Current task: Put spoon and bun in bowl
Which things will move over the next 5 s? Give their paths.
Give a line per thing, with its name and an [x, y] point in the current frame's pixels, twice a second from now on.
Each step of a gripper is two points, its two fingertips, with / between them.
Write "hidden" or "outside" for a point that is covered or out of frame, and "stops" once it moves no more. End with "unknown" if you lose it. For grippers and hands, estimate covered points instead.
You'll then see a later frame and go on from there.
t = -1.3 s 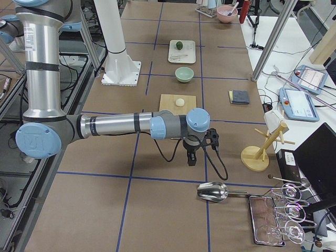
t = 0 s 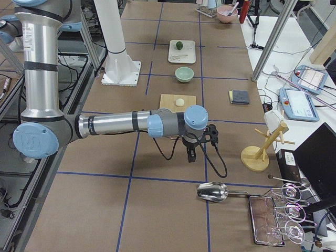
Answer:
white spoon: [178, 57] [178, 57] [178, 57] [178, 57] [178, 57] [178, 57] [178, 57] [178, 56] [178, 56] [180, 59] [185, 65]
left gripper (far arm): outside outside outside [184, 45]/[184, 42] [184, 54]/[184, 52] [183, 57]/[183, 55] [183, 58]/[183, 56] [182, 58]/[182, 56] [182, 57]/[182, 56] [183, 60]/[183, 58] [185, 65]/[185, 64]
right gripper (near arm): [192, 162]/[192, 158] [192, 160]/[192, 155] [192, 157]/[192, 153] [192, 154]/[192, 150] [192, 154]/[192, 150] [192, 155]/[192, 150] [192, 155]/[192, 151] [192, 155]/[192, 151] [192, 155]/[192, 151] [192, 152]/[192, 148] [190, 145]/[190, 141]

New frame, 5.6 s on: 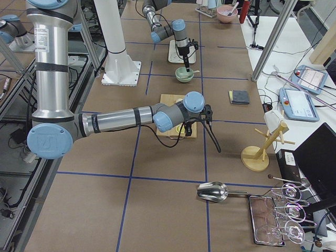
round white bun: [180, 102] hidden hidden [180, 102] [180, 102] [181, 98] [184, 83] [186, 69] [186, 68] [184, 72] [182, 76]
left gripper (far arm): [188, 72]/[188, 70] [188, 64]/[188, 61] [187, 58]/[187, 55] [187, 55]/[187, 52] [187, 55]/[187, 52] [187, 53]/[187, 51] [187, 47]/[187, 44] [187, 40]/[187, 37] stops
right gripper (near arm): [188, 137]/[188, 132] [187, 123]/[187, 118] [184, 112]/[184, 108] [180, 106]/[180, 101] [179, 104]/[179, 100] [178, 99]/[179, 95] [181, 84]/[182, 81] [183, 69]/[184, 66] [182, 69]/[183, 65] [181, 70]/[181, 66] [181, 74]/[181, 70]

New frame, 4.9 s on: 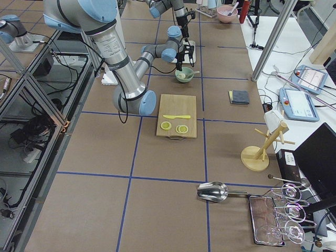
left gripper (far arm): [187, 41]/[187, 38] [190, 35]/[192, 30] outside outside outside outside outside outside outside outside outside
right gripper (near arm): [179, 71]/[180, 67] [186, 84]/[186, 79] [191, 101]/[191, 96] [195, 122]/[195, 117] [196, 140]/[196, 135] [193, 153]/[193, 149] [190, 167]/[190, 162] [188, 173]/[188, 168] [189, 175]/[189, 170] [194, 173]/[194, 168] [199, 171]/[199, 166]

